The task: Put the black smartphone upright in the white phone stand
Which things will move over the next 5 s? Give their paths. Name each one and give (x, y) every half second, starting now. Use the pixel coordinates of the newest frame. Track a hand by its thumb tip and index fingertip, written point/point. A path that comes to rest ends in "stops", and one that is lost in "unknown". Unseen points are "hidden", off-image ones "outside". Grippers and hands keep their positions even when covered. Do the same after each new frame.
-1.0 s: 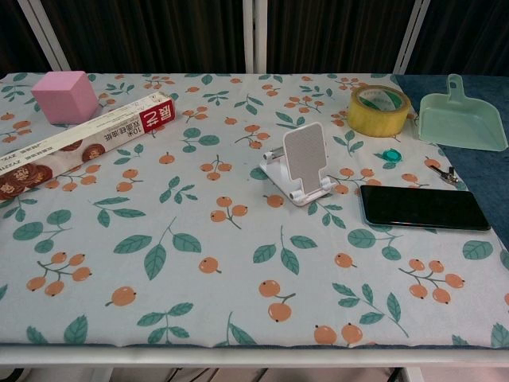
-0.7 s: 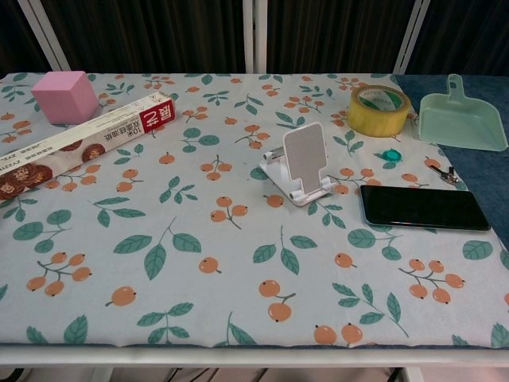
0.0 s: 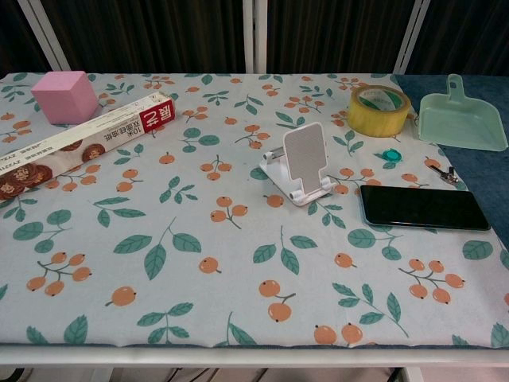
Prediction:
black smartphone: (425, 207) (425, 207) (425, 207) (425, 207) (425, 207) (423, 207) (417, 197) (421, 176) (428, 109) (406, 56) (355, 66)
right robot hand: outside (479, 242)/(428, 165) (453, 229)/(413, 162) (445, 237)/(407, 179) (444, 235)/(409, 182) (440, 231)/(410, 187) (437, 223)/(406, 177) (438, 202)/(410, 154) (445, 139)/(414, 82) (432, 67)/(389, 17) (384, 38)/(327, 19)

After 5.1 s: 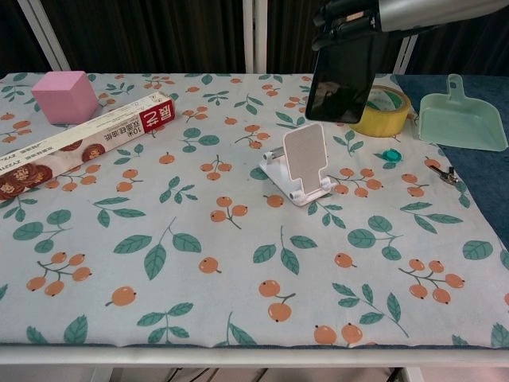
black smartphone: (344, 68) (329, 104) (323, 114) (306, 123) (303, 129) (307, 135) (306, 140) (306, 141) (307, 144) (307, 144) (302, 146)
right robot hand: (374, 32)/(315, 19) (355, 60)/(254, 34) (348, 76)/(251, 59) (331, 86)/(235, 71) (327, 92)/(232, 77) (331, 98)/(238, 83) (330, 103)/(237, 89) (330, 103)/(237, 91) (331, 107)/(240, 94) (332, 107)/(240, 94) (331, 107)/(236, 93)

